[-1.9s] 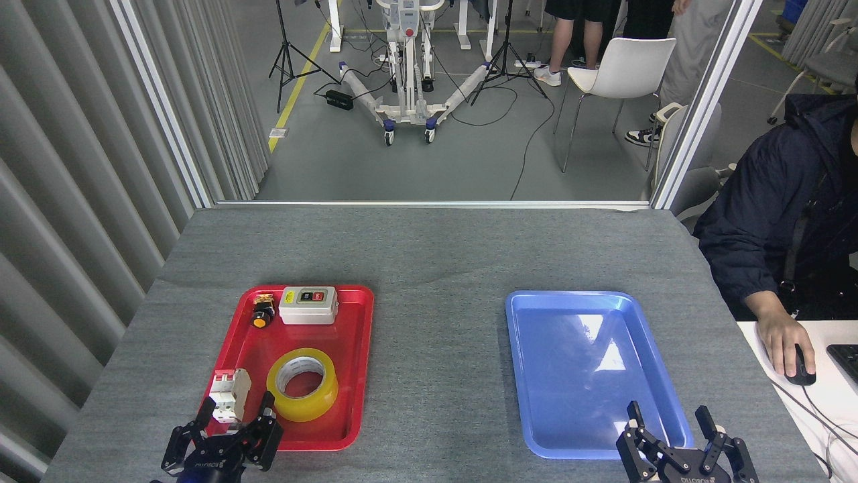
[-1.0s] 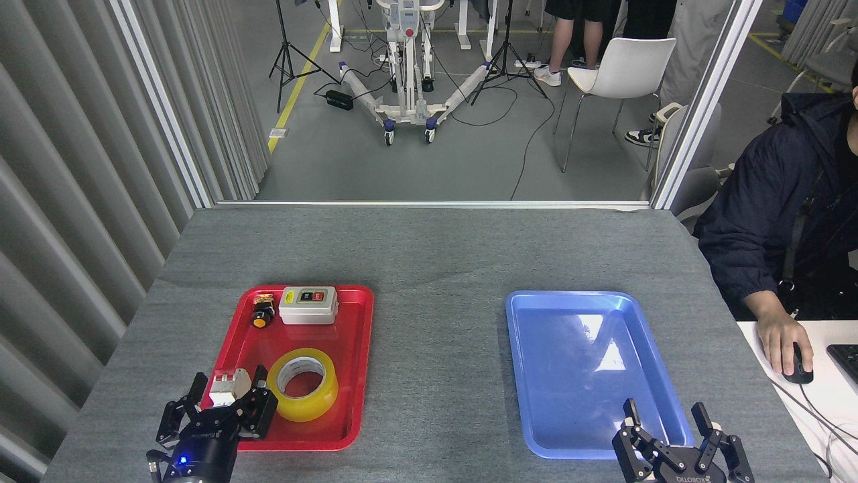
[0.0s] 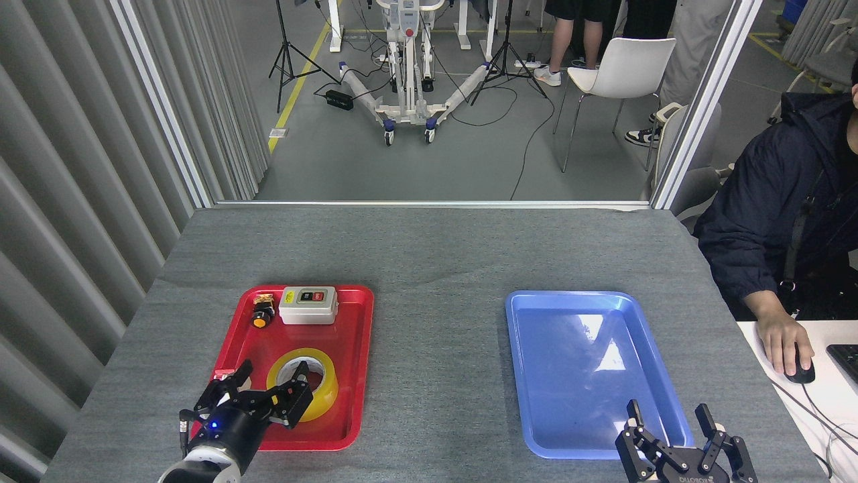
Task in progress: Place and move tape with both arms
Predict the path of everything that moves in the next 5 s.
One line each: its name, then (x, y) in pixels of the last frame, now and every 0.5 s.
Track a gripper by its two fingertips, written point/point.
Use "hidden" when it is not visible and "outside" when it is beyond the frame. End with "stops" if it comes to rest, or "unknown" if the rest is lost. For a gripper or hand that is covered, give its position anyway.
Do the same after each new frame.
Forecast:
yellow tape roll: (303, 384) (303, 384) (303, 384) (303, 384) (303, 384) (303, 384) (303, 384) (304, 384) (308, 375) (302, 353) (318, 325)
robot's left gripper: (254, 362)/(305, 363) (281, 335)/(330, 337) (279, 345)/(328, 349) (254, 354)/(304, 362) (263, 359)/(309, 369) (259, 358)/(305, 368) (268, 358)/(304, 366) (280, 359)/(302, 365) (282, 353)/(291, 356) (278, 342)/(278, 342) (284, 303)/(284, 303)

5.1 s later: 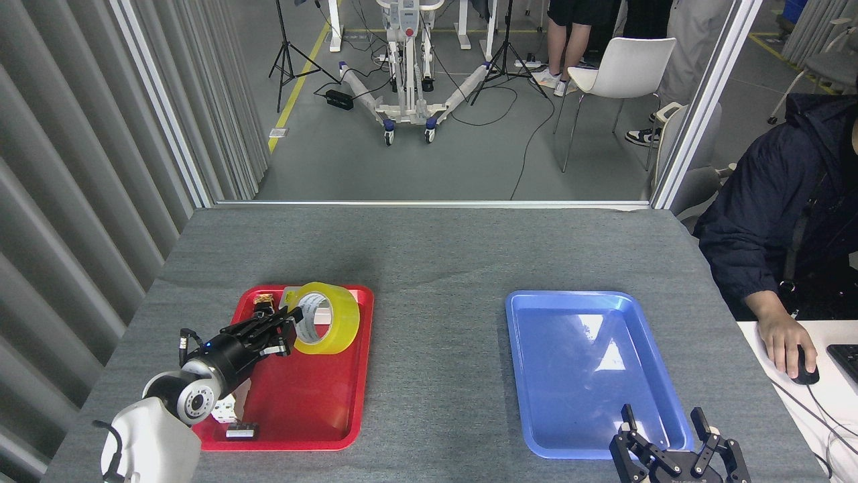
yellow tape roll: (323, 318) (351, 349) (401, 397) (427, 404) (442, 412) (441, 416) (440, 416) (440, 416) (439, 415) (435, 416) (431, 418)
robot's left gripper: (297, 311)/(297, 311) (328, 348)/(328, 348) (387, 404)/(387, 404) (405, 391)/(405, 391) (421, 400)/(421, 400) (421, 404)/(421, 404) (419, 405)/(419, 405) (419, 404)/(419, 404) (418, 404)/(418, 404) (417, 403)/(417, 403) (396, 403)/(410, 409)
robot's right gripper: (693, 408)/(628, 406) (692, 408)/(627, 407) (677, 413)/(613, 414) (656, 407)/(592, 416) (591, 391)/(532, 426) (529, 384)/(488, 441) (488, 365)/(463, 420) (462, 364)/(444, 406) (455, 365)/(442, 392) (447, 372)/(441, 387) (444, 378)/(439, 390)

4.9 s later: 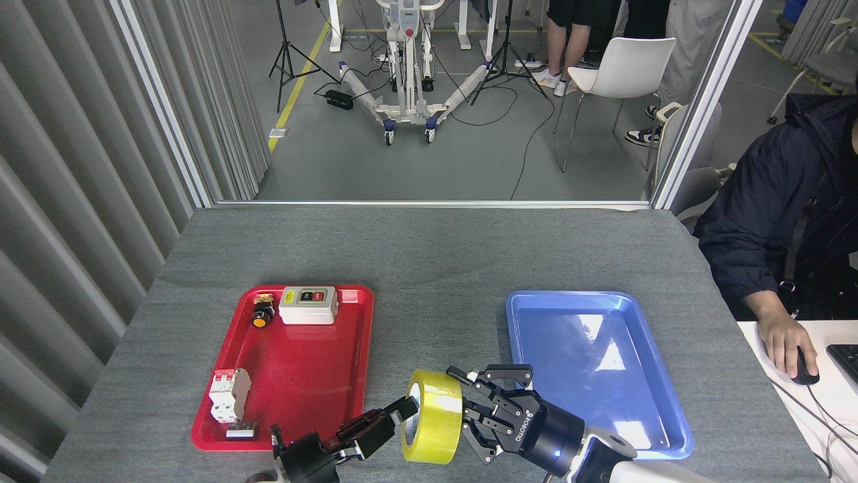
yellow tape roll: (432, 417) (426, 420) (429, 423) (488, 383) (563, 353) (632, 358) (648, 378) (660, 365) (632, 358) (619, 337) (599, 352)
robot's left gripper: (398, 404)/(412, 410) (389, 405)/(404, 411) (329, 366)/(350, 374) (238, 311)/(286, 316) (247, 330)/(301, 343) (253, 354)/(305, 366) (241, 354)/(294, 362) (224, 353)/(277, 359) (206, 349)/(260, 352) stops
robot's right gripper: (445, 377)/(439, 390) (440, 380)/(434, 391) (443, 383)/(438, 393) (485, 354)/(478, 363) (608, 325)/(595, 330) (679, 354)/(666, 355) (679, 402)/(667, 399) (694, 380)/(682, 376) (651, 388)/(641, 378) (638, 368)/(627, 356) (622, 382)/(610, 370)

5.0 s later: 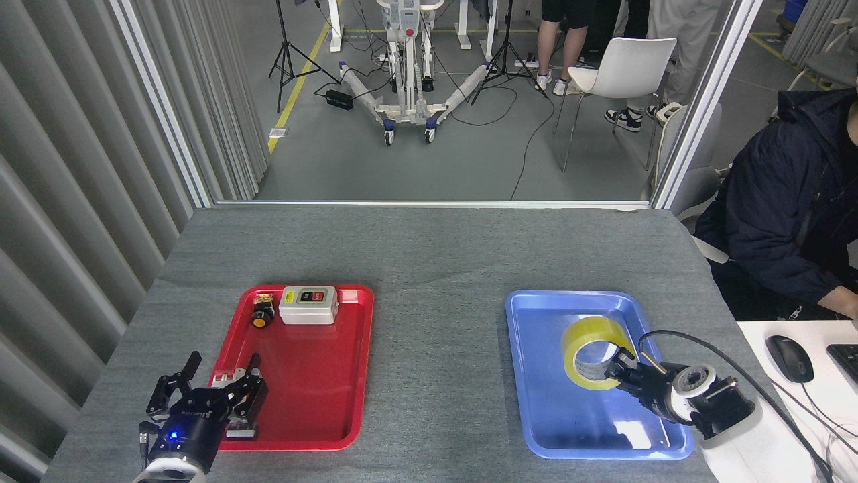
yellow tape roll: (598, 353) (599, 368) (611, 369) (602, 368) stops
robot's right gripper: (621, 384)/(609, 372) (625, 400)/(610, 385) (635, 404)/(616, 386) (635, 396)/(613, 375) (647, 364)/(608, 347) (640, 348)/(592, 344) (658, 332)/(599, 337) (676, 373)/(613, 375) (683, 370)/(618, 371) stops

